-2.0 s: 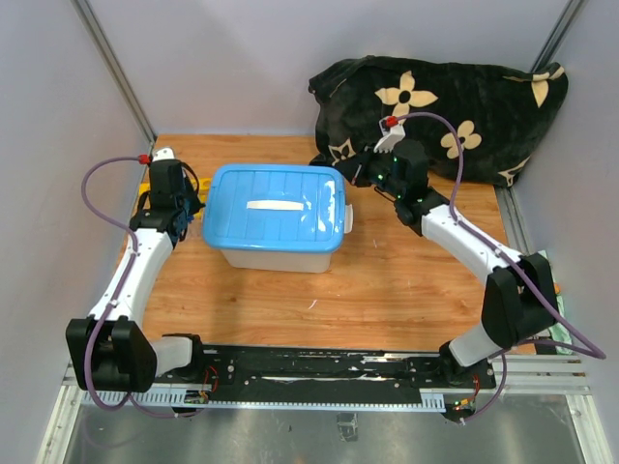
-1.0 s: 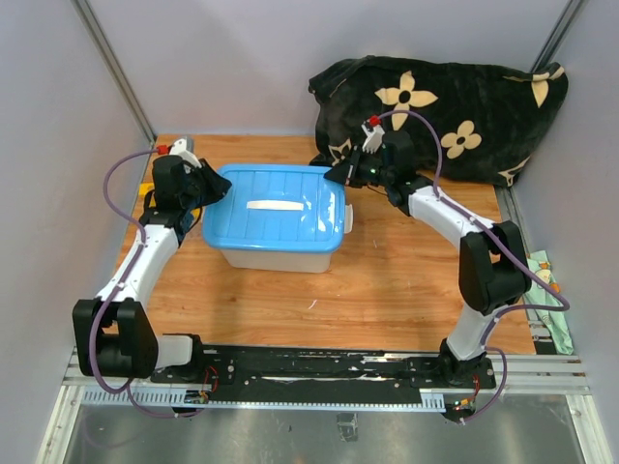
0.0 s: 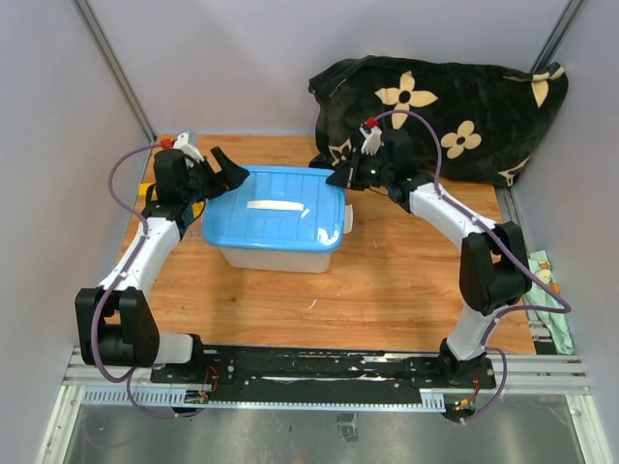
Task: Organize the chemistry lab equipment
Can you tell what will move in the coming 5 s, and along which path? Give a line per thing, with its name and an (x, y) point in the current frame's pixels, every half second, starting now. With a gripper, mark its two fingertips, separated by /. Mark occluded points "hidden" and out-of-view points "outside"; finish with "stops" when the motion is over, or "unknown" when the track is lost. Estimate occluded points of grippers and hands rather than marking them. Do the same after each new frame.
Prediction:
plastic storage box with blue lid: (276, 218) (276, 218) (276, 218) (276, 218) (276, 218) (278, 218) (288, 218) stops
robot's left gripper: (224, 181)/(247, 171) (208, 154)/(224, 143) (188, 206)/(200, 184) (190, 185)/(200, 172) (191, 198)/(201, 187) (204, 213)/(213, 201) (216, 211)/(223, 200) (224, 217)/(230, 204) (226, 213)/(231, 201) (226, 209)/(231, 197) (228, 207)/(233, 195)
robot's right gripper: (327, 180)/(328, 181) (323, 163)/(325, 163) (338, 176)/(346, 182) (351, 196)/(361, 201) (361, 204)/(371, 208) (357, 203)/(368, 208) (362, 213)/(373, 220) (363, 214)/(374, 220) (366, 213)/(378, 219) (373, 209)/(383, 219) (367, 209)/(375, 219)

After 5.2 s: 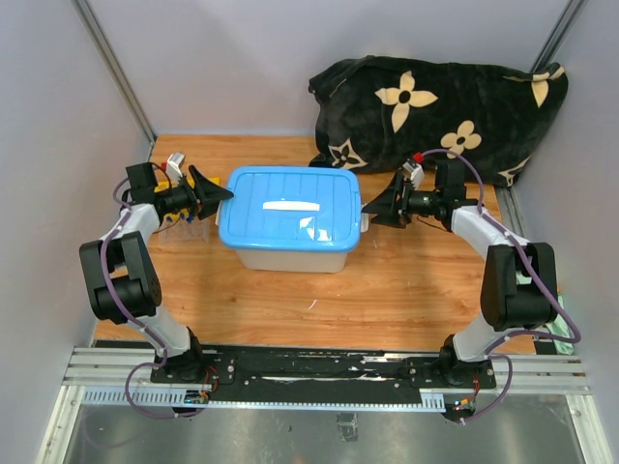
robot's left gripper: (228, 206)/(232, 194) (231, 206)/(236, 194) (232, 205)/(238, 193) (231, 195)/(238, 185) (236, 191)/(244, 182) (241, 197)/(251, 188) (239, 199)/(250, 192) (241, 198)/(254, 191) (240, 198)/(254, 192) (239, 199)/(255, 192) (238, 203)/(260, 195)
robot's right gripper: (363, 210)/(371, 220) (358, 207)/(365, 217) (352, 209)/(358, 218) (354, 208)/(361, 216) (354, 207)/(363, 213) (351, 210)/(362, 214) (350, 211)/(363, 214) (353, 213)/(365, 215) (352, 214)/(366, 214) (350, 215)/(369, 212) (350, 214)/(371, 210)

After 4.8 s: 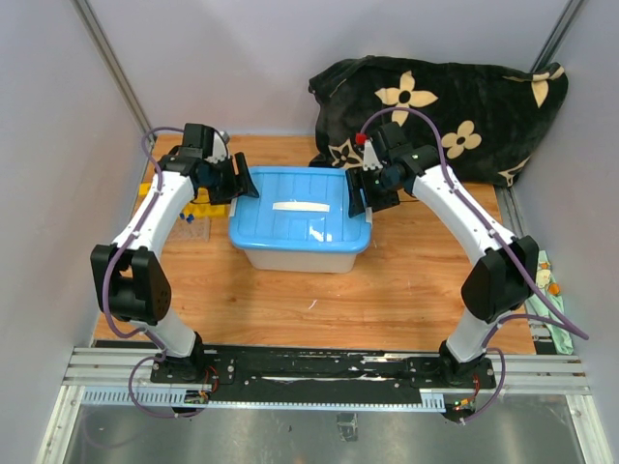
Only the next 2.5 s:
robot's left gripper: (239, 201)/(259, 194) (233, 197)/(263, 188) (229, 167)/(260, 158) (211, 115)/(243, 101) (161, 149)/(199, 136) (146, 183)/(178, 167)
robot's right gripper: (349, 215)/(369, 211) (349, 206)/(370, 201) (353, 190)/(375, 184) (420, 155)/(456, 148) (421, 171)/(457, 165) (449, 210)/(481, 213)

